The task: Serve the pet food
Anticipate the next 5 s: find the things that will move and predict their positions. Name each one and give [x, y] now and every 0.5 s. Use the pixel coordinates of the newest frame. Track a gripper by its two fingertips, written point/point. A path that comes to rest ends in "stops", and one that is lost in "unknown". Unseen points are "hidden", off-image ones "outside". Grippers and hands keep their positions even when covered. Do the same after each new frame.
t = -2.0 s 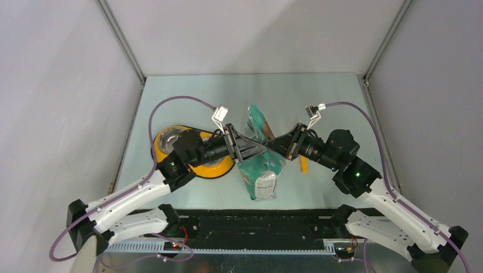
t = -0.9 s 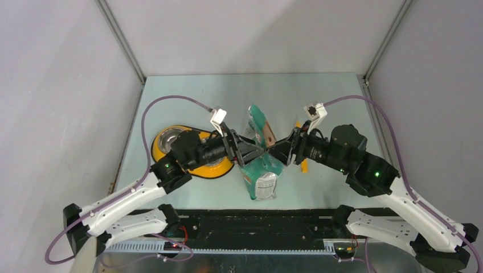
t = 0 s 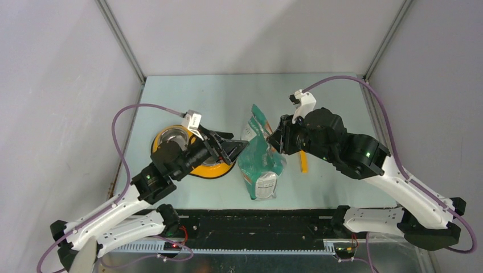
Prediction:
robot's left gripper: [234, 134]/[248, 141] [242, 136]/[257, 144] [254, 140]/[261, 145] [259, 141]/[261, 142] [257, 143]/[257, 143] [257, 148]/[257, 148] [251, 144]/[263, 156] [258, 149]/[266, 161] [236, 137]/[248, 148] [241, 131]/[256, 137] [243, 133]/[258, 138]
robot's right gripper: [268, 138]/[272, 137] [269, 138]/[269, 138] [260, 142]/[260, 142] [259, 142]/[259, 142] [258, 140]/[258, 140] [274, 131]/[274, 131] [263, 133]/[263, 133] [251, 137]/[251, 137] [258, 137]/[258, 137] stops

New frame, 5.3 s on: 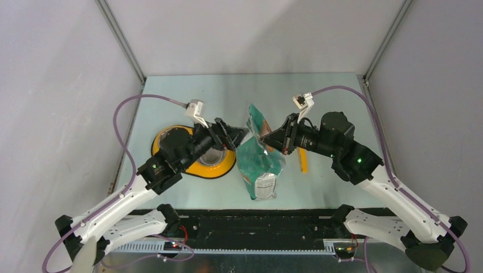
teal pet food bag: [260, 156] [259, 157] [258, 157] [258, 158] [258, 157] [258, 157] [259, 155] [261, 152] [263, 150] [264, 147] [265, 146]
robot's left gripper: [230, 126]/[247, 128] [249, 107]/[267, 110] [261, 113]/[261, 113] [260, 114]/[260, 114] [259, 115]/[259, 115] [252, 112]/[252, 112] [253, 110]/[253, 110] [244, 109]/[244, 109] [257, 130]/[257, 130] [219, 114]/[239, 119] [217, 113]/[236, 111]
robot's right gripper: [260, 139]/[260, 139] [261, 138]/[261, 138] [264, 134]/[264, 134] [267, 137]/[269, 136] [268, 147]/[274, 144] [299, 189]/[306, 185] [264, 174]/[274, 160] [277, 138]/[277, 138] [278, 119]/[278, 119] [284, 99]/[290, 92] [297, 125]/[313, 123]

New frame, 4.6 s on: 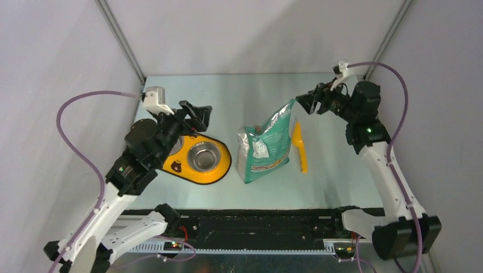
teal pet food bag: [265, 146] [265, 146] [266, 146] [267, 141] [270, 132] stops
robot's left gripper: [190, 109]/[212, 106] [233, 130]/[248, 129] [249, 139]/[254, 138] [247, 136]/[250, 135] [247, 142]/[254, 141] [244, 117]/[261, 118] [254, 111]/[265, 114] [267, 122]/[276, 128] [265, 131]/[275, 141] [259, 128]/[273, 138] [249, 121]/[264, 130]
robot's right gripper: [297, 97]/[307, 92] [295, 152]/[310, 152] [280, 165]/[292, 167] [277, 148]/[288, 152] [281, 129]/[294, 133] [286, 94]/[298, 94] [272, 108]/[280, 106] [261, 114]/[267, 109] [276, 91]/[291, 88] [270, 90]/[286, 88] [271, 87]/[285, 85]

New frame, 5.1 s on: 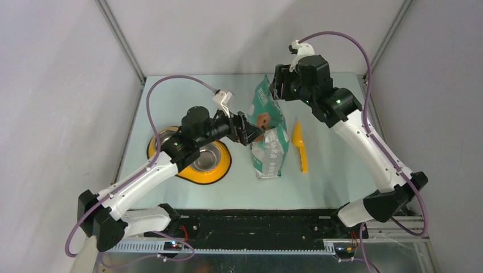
robot's left gripper: [248, 121]/[263, 129] [246, 118]/[261, 125] [255, 121]/[267, 132] [262, 115]/[281, 126] [262, 124]/[280, 137] [272, 127]/[272, 127] [267, 143]/[267, 143] [268, 146]/[268, 146] stops
robot's right gripper: [270, 88]/[284, 86] [269, 91]/[282, 89] [272, 91]/[287, 88] [279, 94]/[294, 93] [282, 94]/[296, 94] [281, 96]/[296, 95] [274, 101]/[287, 99] [269, 101]/[283, 98] [266, 90]/[280, 88] stops

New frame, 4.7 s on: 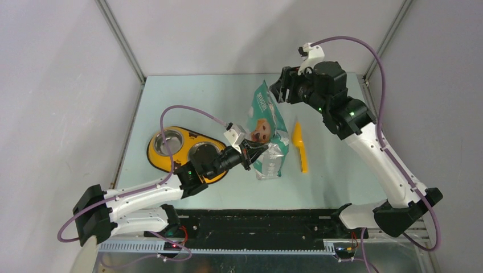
robot's left gripper: [268, 147]/[268, 147] [268, 147]/[268, 147] [268, 148]/[268, 148] [268, 148]/[268, 148] [268, 149]/[268, 149] [269, 149]/[269, 149] [269, 149]/[269, 149] [269, 149]/[269, 149] [269, 149]/[269, 149] [270, 150]/[270, 150] [246, 124]/[263, 132]
robot's right gripper: [271, 87]/[285, 85] [266, 94]/[279, 91] [268, 94]/[280, 91] [268, 96]/[279, 93] [265, 98]/[276, 97] [269, 96]/[281, 94] [269, 104]/[278, 103] [263, 107]/[270, 106] [262, 105]/[269, 105] [263, 107]/[263, 107] [264, 107]/[264, 107]

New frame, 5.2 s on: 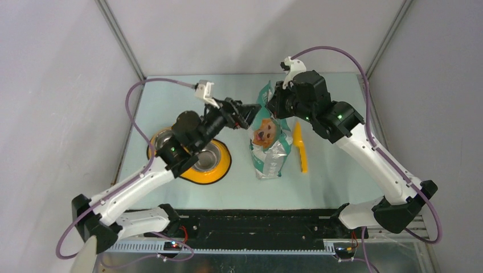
robot's left gripper: [243, 102]/[260, 106] [259, 101]/[278, 105] [257, 102]/[276, 105] [257, 97]/[277, 98] [259, 96]/[276, 97] [257, 100]/[274, 100] [254, 101]/[274, 101] [259, 106]/[279, 109] [258, 107]/[278, 109] [255, 98]/[273, 97] [255, 95]/[273, 93]
robot's right gripper: [267, 105]/[267, 105] [281, 103]/[281, 103] [280, 104]/[280, 104] [278, 105]/[278, 105] [277, 106]/[277, 106] [277, 108]/[277, 108] [278, 107]/[278, 107] [281, 106]/[281, 106] [280, 107]/[280, 107] stops

